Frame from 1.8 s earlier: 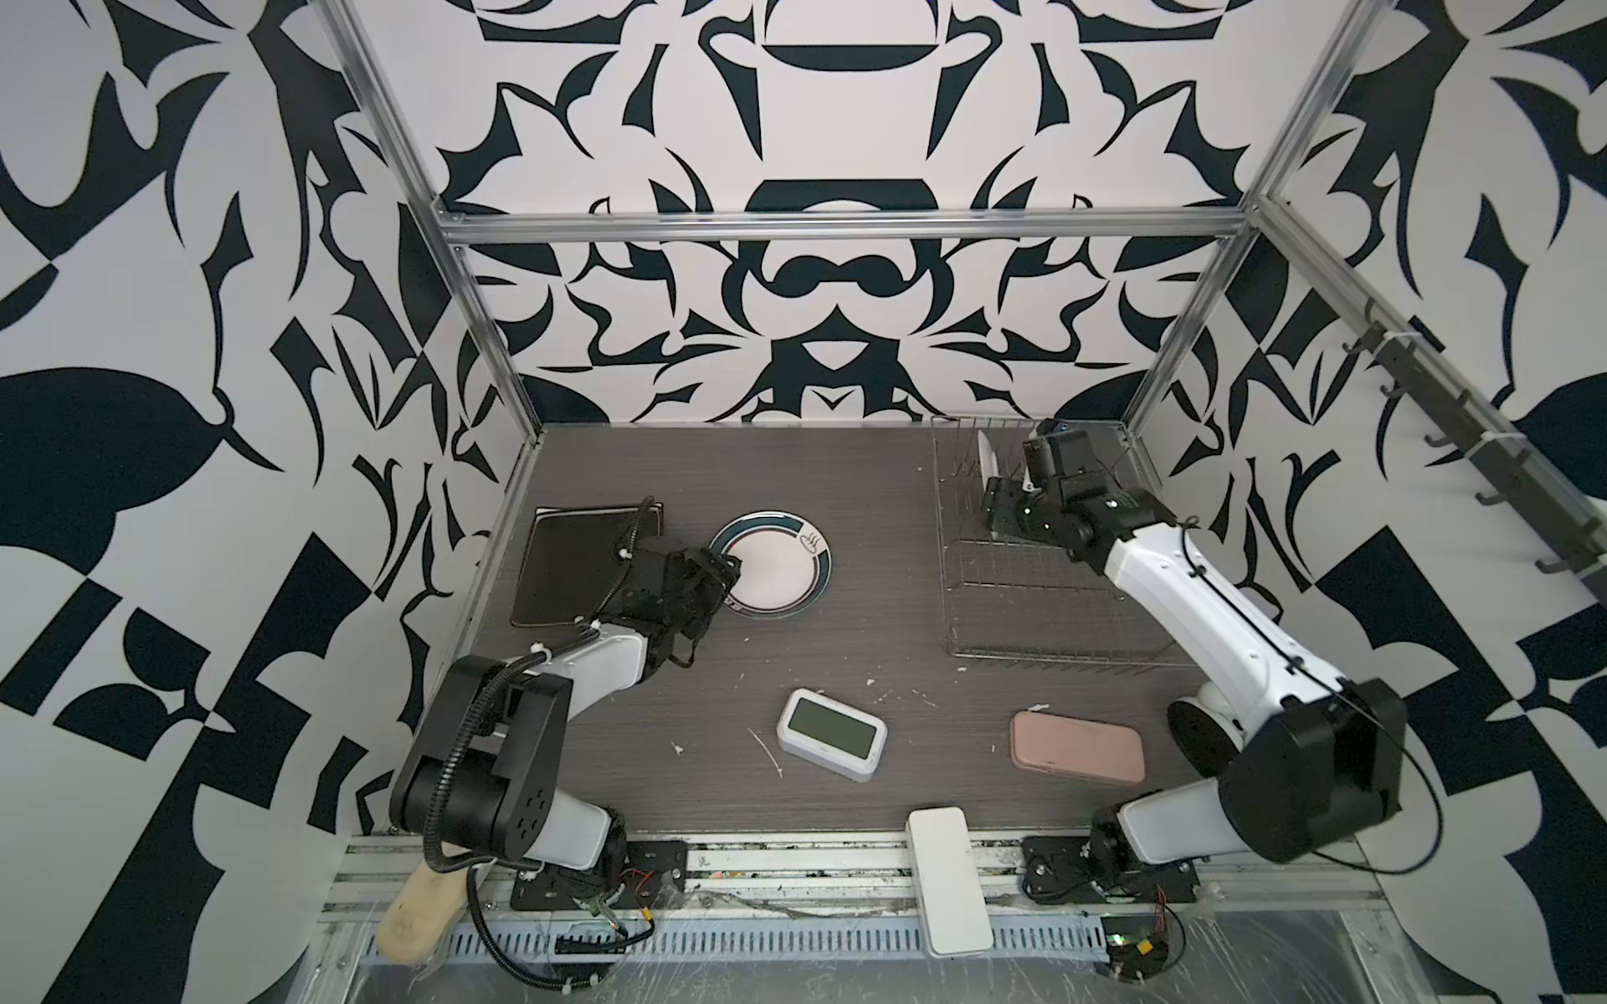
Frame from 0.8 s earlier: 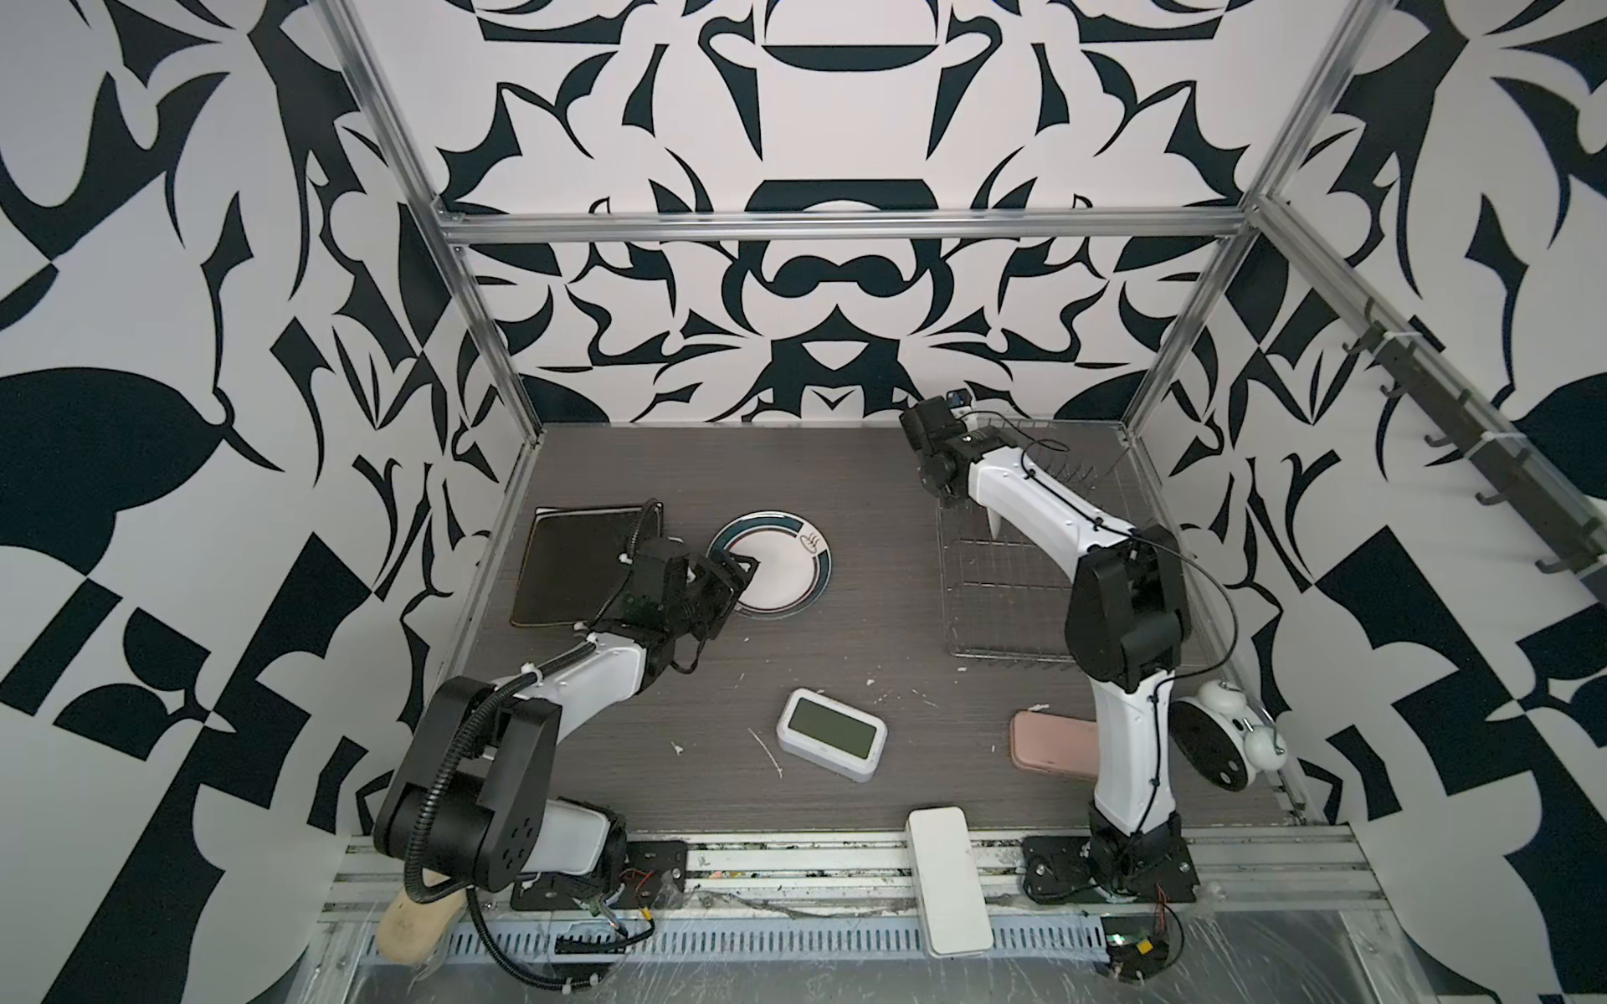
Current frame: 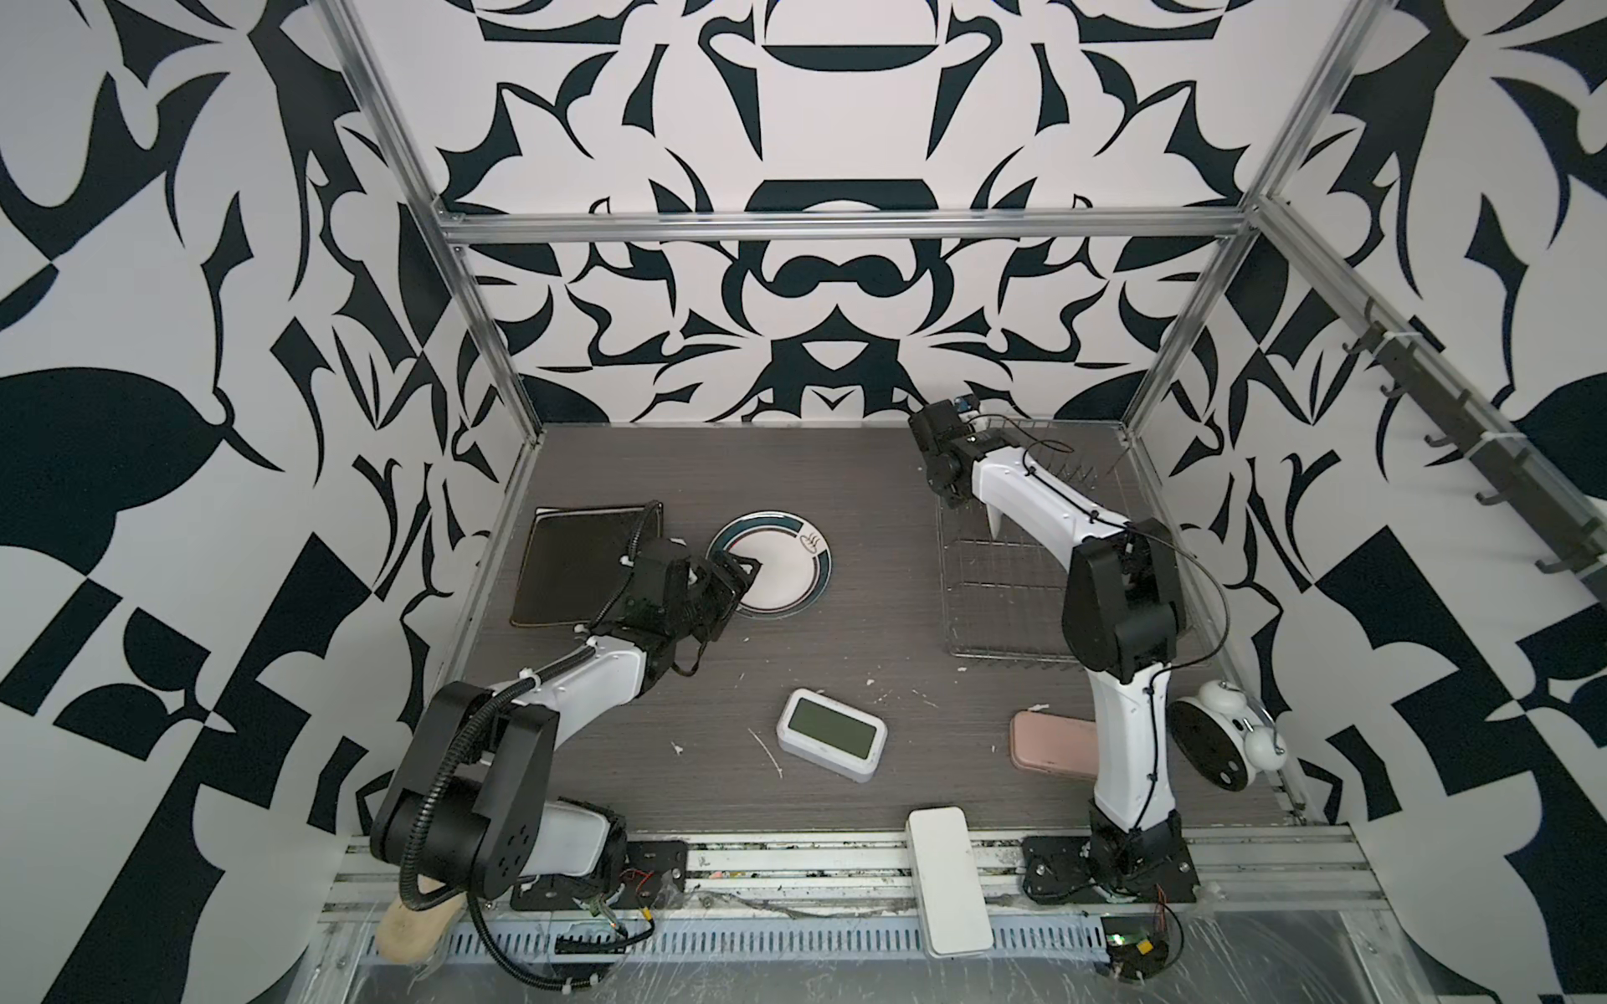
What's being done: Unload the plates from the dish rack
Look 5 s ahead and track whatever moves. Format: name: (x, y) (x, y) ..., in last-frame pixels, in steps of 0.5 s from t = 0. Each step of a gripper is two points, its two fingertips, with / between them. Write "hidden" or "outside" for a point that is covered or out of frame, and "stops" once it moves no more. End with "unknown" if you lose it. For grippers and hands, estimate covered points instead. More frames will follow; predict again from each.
white plate with green rim: (989, 484) (989, 484) (989, 484) (989, 484) (988, 474) (985, 456) (979, 437) (975, 440) (939, 495) (869, 540) (843, 550)
robot's left gripper: (737, 599)/(759, 565) (738, 599)/(760, 564) (737, 596)/(759, 561) (737, 596)/(759, 561) (738, 596)/(760, 561) (739, 597)/(761, 562) (741, 597)/(764, 562) (749, 593)/(771, 558) (767, 579)/(789, 546) (772, 575)/(791, 540) (777, 568)/(793, 538)
robot's right gripper: (988, 474)/(1007, 471) (991, 475)/(1001, 474) (992, 476)/(998, 474) (994, 475)/(998, 474) (992, 466)/(996, 465) (997, 442)/(1002, 441) (988, 423)/(992, 422) (1002, 443)/(1008, 443) (965, 508)/(969, 509) (898, 548)/(901, 550) (871, 555)/(873, 558)

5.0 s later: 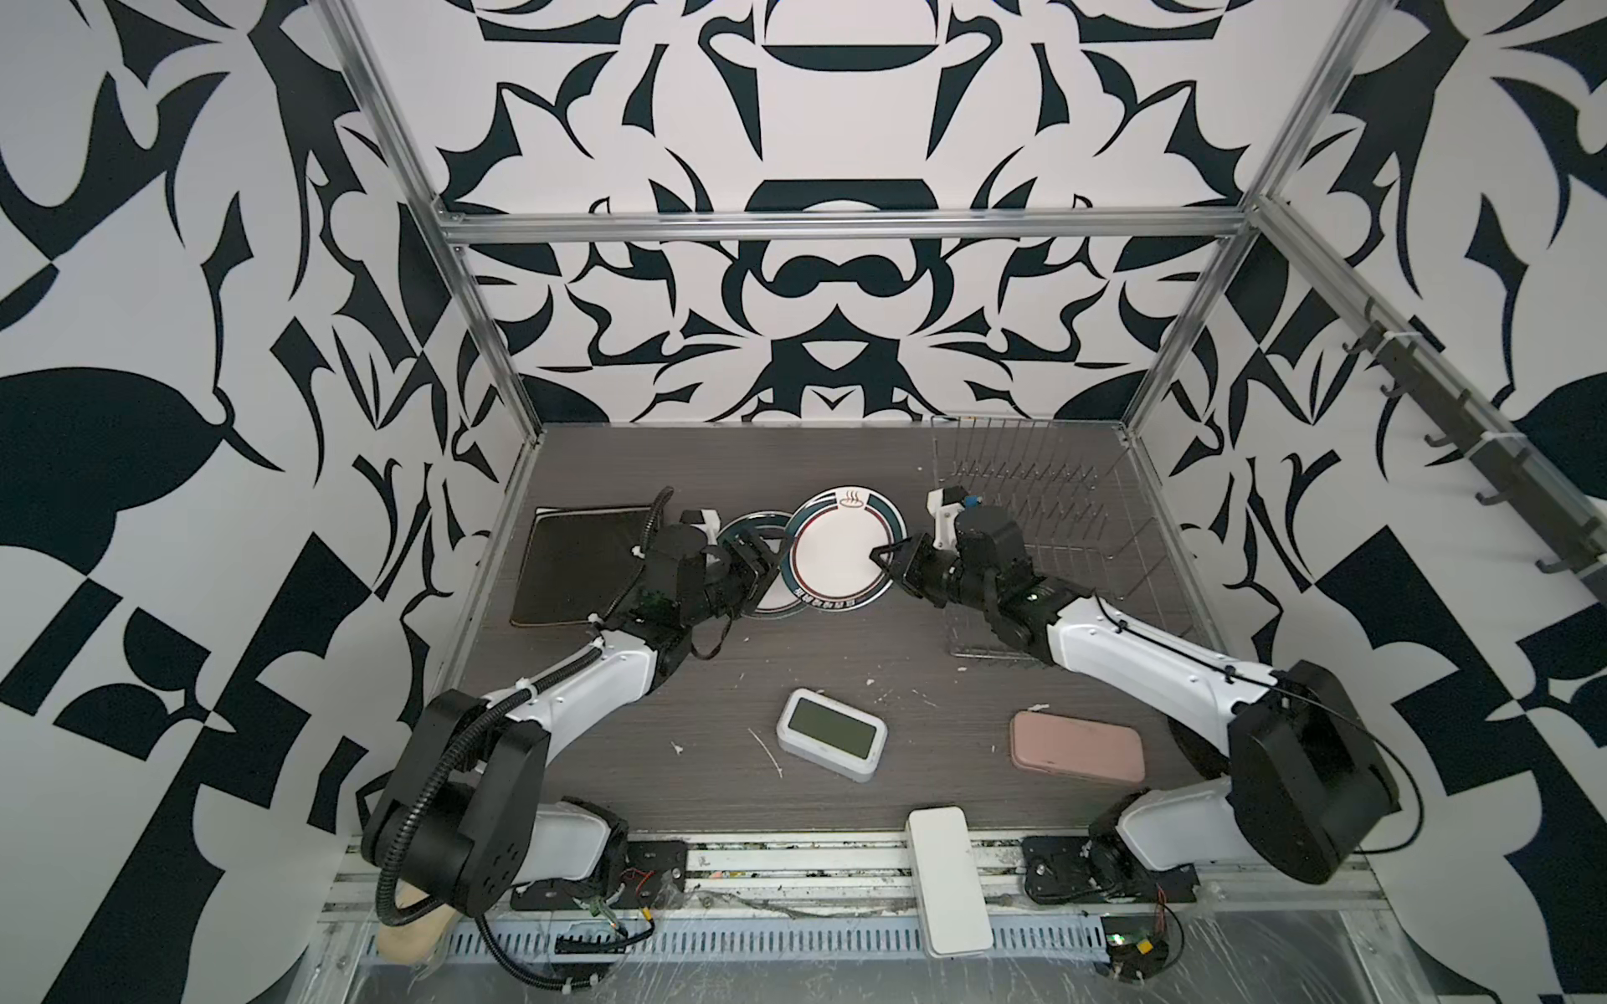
white plate with green rim: (844, 550) (834, 550) (830, 548) (831, 545) (821, 553) (807, 564) (789, 565) (771, 565) stops
robot's left gripper: (777, 568)/(793, 538) (778, 566)/(792, 540) (782, 559)/(789, 546) (785, 552)/(787, 549) (780, 555)/(782, 552) (761, 570)/(763, 567) (736, 577)/(739, 574) (726, 573)/(729, 570) (729, 566)/(731, 564) (729, 570)/(737, 558) (725, 576)/(743, 553)
robot's right gripper: (872, 554)/(874, 557) (867, 556)/(869, 558) (858, 553)/(860, 556) (860, 549)/(864, 554) (853, 532)/(873, 564) (861, 533)/(885, 571) (865, 536)/(891, 573) (865, 536)/(892, 573) (867, 539)/(895, 577) (869, 540)/(897, 576) (878, 536)/(908, 573)

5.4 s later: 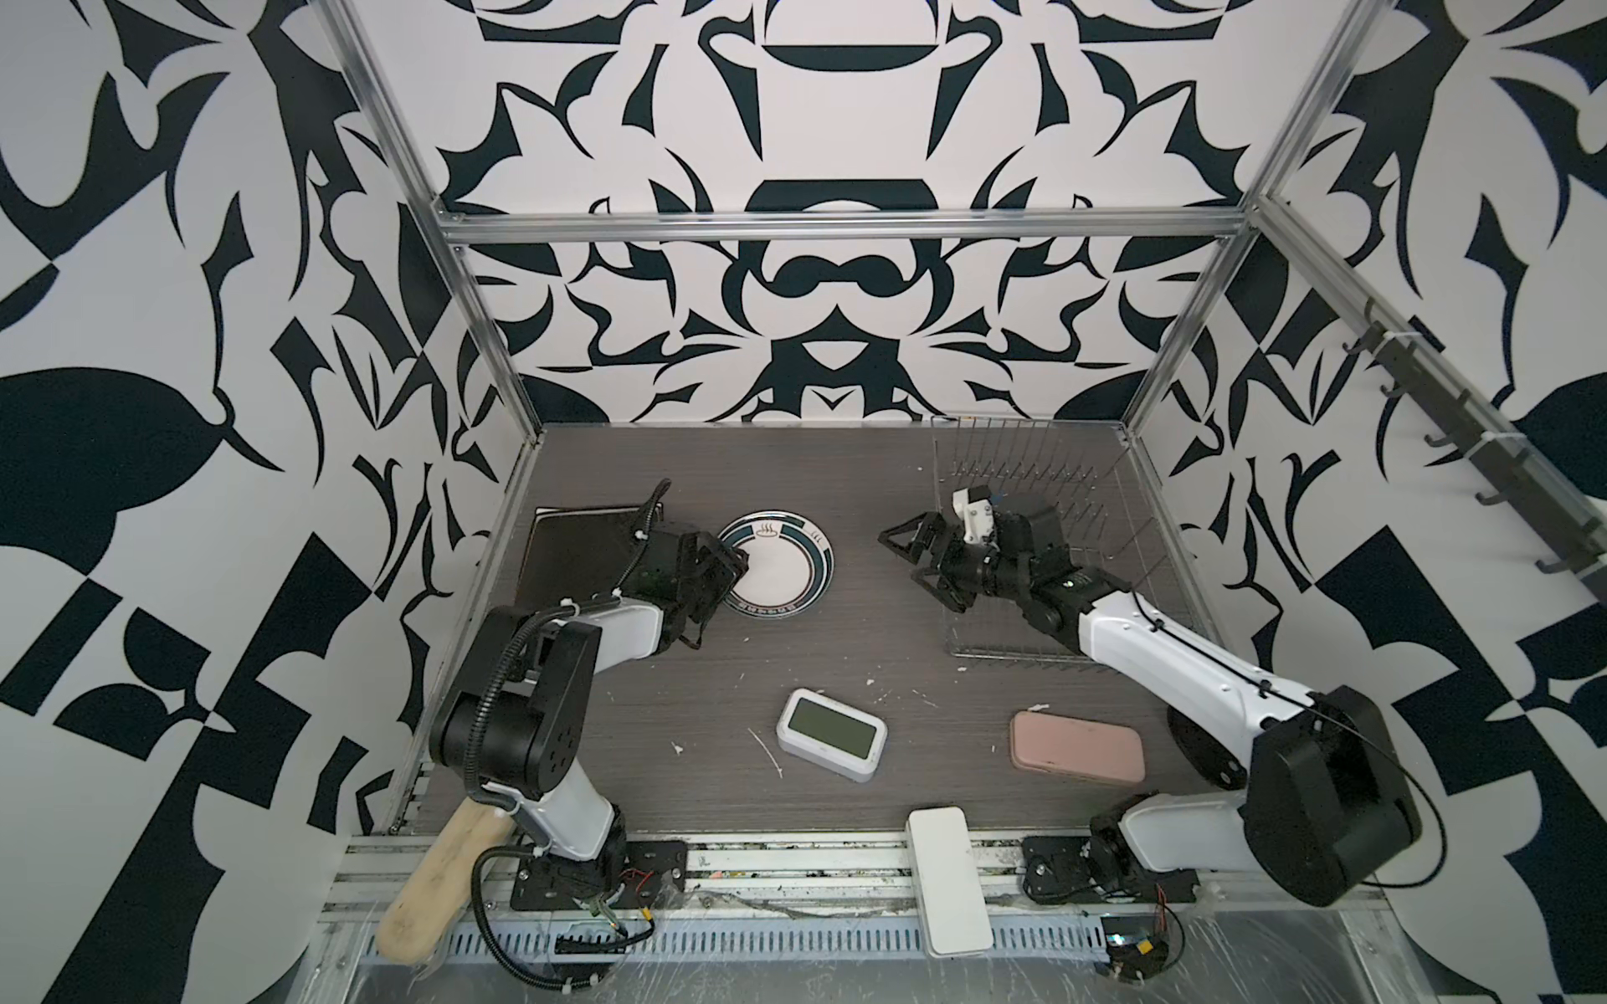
robot's left gripper: (721, 584)/(744, 554) (711, 590)/(741, 554) (704, 588)/(740, 550) (691, 580)/(735, 541) (621, 549)/(681, 520) (596, 563)/(666, 552) (588, 576)/(662, 572) (599, 595)/(665, 590) (614, 575)/(679, 576) stops
robot's right gripper: (881, 538)/(912, 574) (882, 541)/(914, 578) (884, 540)/(917, 577) (892, 535)/(926, 568) (967, 545)/(1021, 559) (1014, 564)/(1087, 568) (1026, 564)/(1101, 569) (1035, 567)/(1110, 574) (1039, 572)/(1111, 580) (1032, 577)/(1103, 583) (1024, 572)/(1092, 578)

